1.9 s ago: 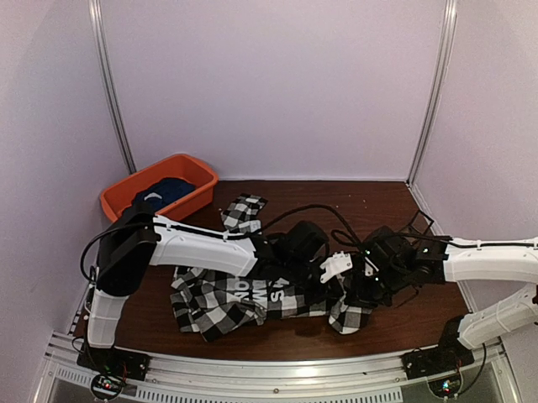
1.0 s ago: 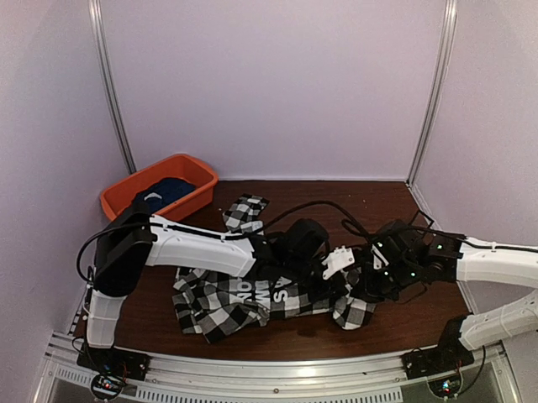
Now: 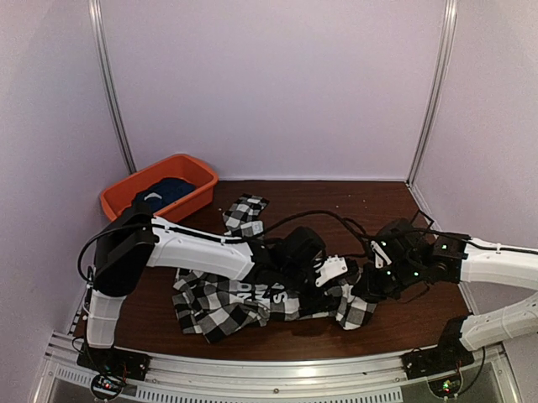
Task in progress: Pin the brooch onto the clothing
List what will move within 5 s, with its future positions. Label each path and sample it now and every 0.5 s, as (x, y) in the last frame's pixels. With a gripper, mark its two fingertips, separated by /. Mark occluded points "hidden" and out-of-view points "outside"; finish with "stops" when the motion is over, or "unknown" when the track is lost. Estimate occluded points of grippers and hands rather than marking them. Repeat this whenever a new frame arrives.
small white brooch: (348, 291) (344, 293) (338, 296) (335, 297) (333, 296) (334, 296) (339, 297) stops
left gripper: (333, 307)/(340, 299) (328, 307)/(335, 298) (324, 301)/(332, 292) (321, 294)/(329, 286) (318, 292)/(327, 284) (318, 293)/(328, 285) (318, 301)/(331, 295) (323, 313)/(334, 305) (326, 308)/(334, 301) (326, 298)/(331, 293) (326, 296)/(331, 290)
right gripper: (353, 295)/(351, 290) (349, 296)/(347, 292) (343, 300)/(342, 296) (340, 300)/(339, 296) (339, 300)/(337, 296) (340, 300)/(339, 296) (344, 300)/(343, 296) (349, 298)/(348, 294) stops

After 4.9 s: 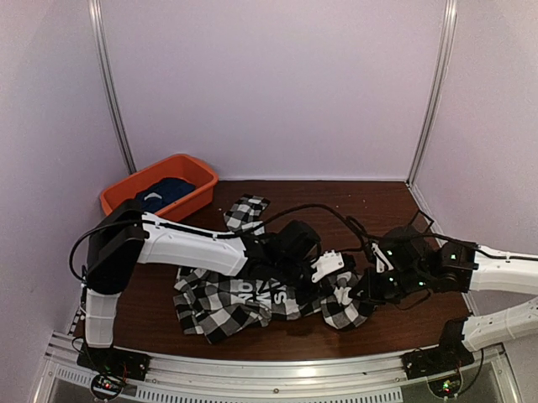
small white brooch: (343, 296) (339, 300) (335, 302) (336, 302) (336, 304) (333, 307) (332, 308) (332, 309) (333, 311) stops
left gripper: (326, 296)/(331, 290) (326, 296)/(331, 290) (326, 296)/(331, 290) (318, 304)/(327, 296) (315, 311)/(325, 303) (320, 316)/(327, 311) (322, 318)/(327, 314) (324, 319)/(328, 314) (326, 317)/(330, 312) (329, 315)/(333, 308) (331, 312)/(335, 305)
right gripper: (349, 297)/(348, 293) (345, 301)/(344, 297) (340, 305)/(338, 301) (341, 305)/(340, 301) (341, 307)/(340, 303) (339, 310)/(338, 306) stops

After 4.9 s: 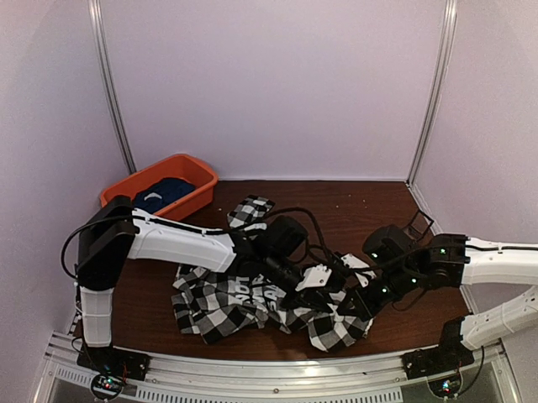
small white brooch: (335, 313) (341, 306) (344, 297) (344, 291) stops
left gripper: (331, 312)/(335, 306) (333, 307)/(336, 301) (335, 301)/(337, 296) (336, 296)/(338, 292) (336, 294)/(338, 290) (335, 294)/(337, 290) (334, 294)/(337, 290) (334, 296)/(337, 292) (337, 297)/(339, 289) stops
right gripper: (339, 315)/(337, 311) (345, 304)/(344, 299) (357, 288)/(356, 283) (356, 287)/(356, 282) (351, 290)/(351, 285) (348, 289)/(348, 285) (349, 288)/(349, 284) (349, 289)/(349, 285) (348, 290)/(348, 286) stops

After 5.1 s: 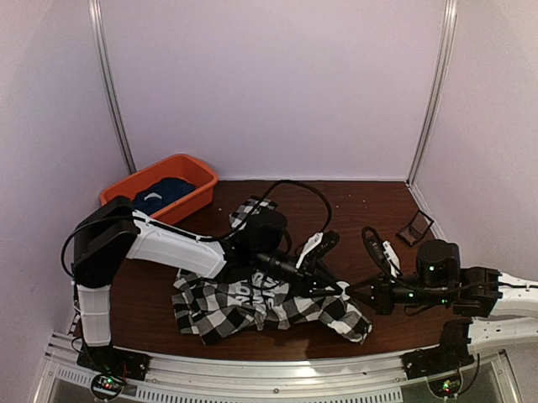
left gripper: (340, 294)/(342, 290) (340, 294)/(343, 290) (342, 295)/(345, 290) (343, 295)/(345, 291) (343, 296)/(346, 291) (343, 296)/(345, 292) (342, 297)/(345, 293) (343, 299)/(345, 294) (339, 305)/(343, 293) (331, 315)/(332, 290) (319, 317)/(314, 289)
right gripper: (346, 292)/(346, 288) (346, 293)/(346, 289) (347, 294)/(347, 290) (347, 288)/(349, 281) (345, 283)/(347, 277) (348, 287)/(350, 280) (346, 291)/(347, 285) (347, 292)/(347, 288) (351, 291)/(351, 287) (356, 287)/(356, 283) (355, 285)/(355, 281)

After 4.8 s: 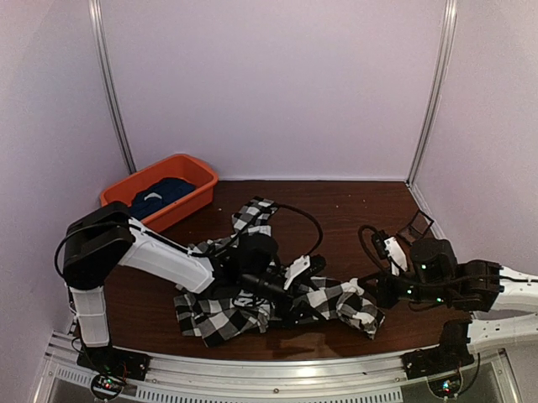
small white brooch: (352, 287) (349, 288) (354, 282) (353, 284) (350, 288) (349, 289) (349, 289) (349, 289) (348, 292) (345, 298) (343, 303)
left gripper: (324, 320)/(321, 291) (312, 314)/(305, 287) (316, 309)/(306, 283) (316, 308)/(305, 281) (315, 308)/(303, 281) (315, 308)/(303, 281) (315, 308)/(303, 281) (315, 308)/(303, 281) (307, 302)/(303, 283) (283, 290)/(289, 280) (261, 281)/(267, 271)
right gripper: (357, 285)/(357, 280) (353, 285)/(353, 281) (359, 280)/(359, 275) (358, 281)/(358, 277) (355, 285)/(355, 281) (353, 286)/(353, 282) (352, 286)/(352, 282) (352, 287)/(352, 283) (351, 291)/(351, 287) (342, 297)/(341, 292) (338, 301)/(336, 294)

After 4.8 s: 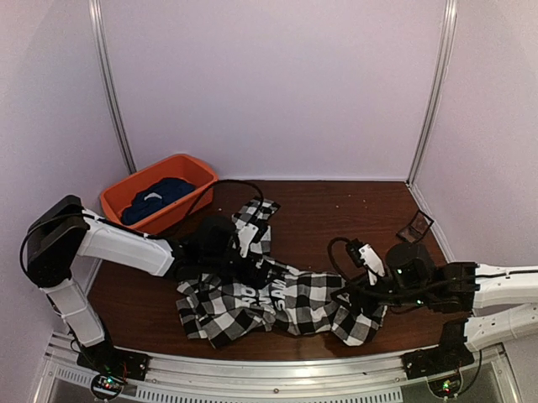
black and white checkered shirt: (267, 286) (268, 286) (268, 286) (270, 285) (275, 278) (286, 250) (288, 238) stops
small white brooch: (343, 302) (344, 304) (345, 306) (350, 304) (357, 296) (361, 267) (360, 249) hidden hidden (361, 247) (361, 247)
left gripper: (266, 285)/(272, 275) (256, 276)/(262, 266) (247, 267)/(253, 257) (240, 264)/(246, 254) (236, 256)/(241, 248) (239, 223)/(245, 216) (241, 217)/(248, 210) (253, 261)/(262, 251) (244, 287)/(252, 275) stops
right gripper: (333, 300)/(332, 294) (343, 302)/(341, 293) (353, 304)/(349, 293) (358, 298)/(354, 289) (365, 286)/(361, 280) (381, 255)/(378, 250) (373, 236)/(369, 231) (360, 257)/(354, 249) (359, 265)/(355, 254) (371, 261)/(369, 251) (376, 262)/(375, 253)

